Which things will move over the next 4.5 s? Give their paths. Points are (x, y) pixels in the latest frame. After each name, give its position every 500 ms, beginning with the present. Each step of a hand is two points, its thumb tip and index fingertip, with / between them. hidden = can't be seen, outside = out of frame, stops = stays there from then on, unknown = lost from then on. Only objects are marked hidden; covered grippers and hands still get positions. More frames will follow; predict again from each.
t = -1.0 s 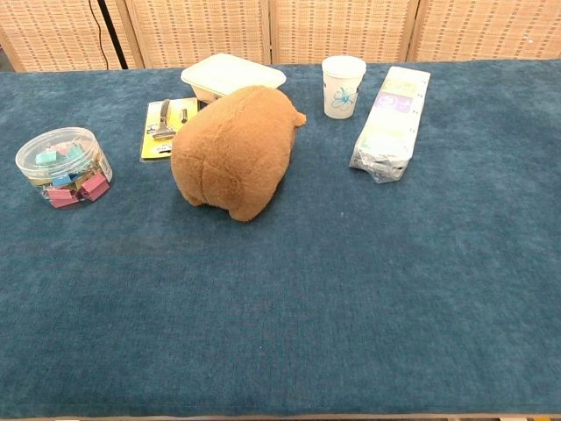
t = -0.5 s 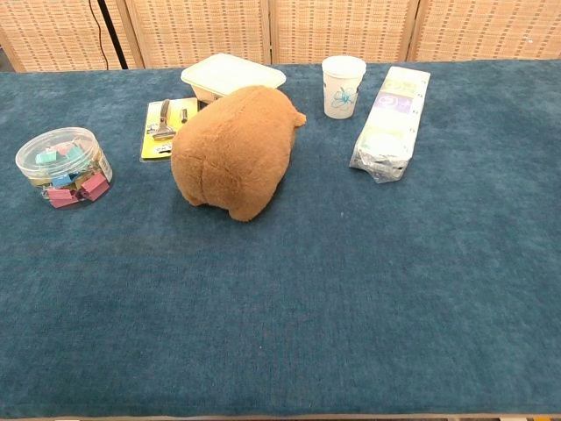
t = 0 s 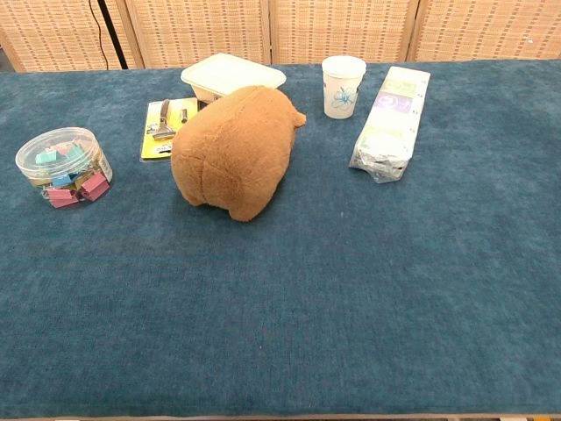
left robot hand: outside outside (140, 52)/(140, 0) (249, 89)/(245, 23) (293, 115)/(283, 52) (301, 132)/(288, 72) (301, 135)/(286, 78) (300, 132)/(283, 77) (286, 67)/(274, 9) (71, 60)/(39, 0)

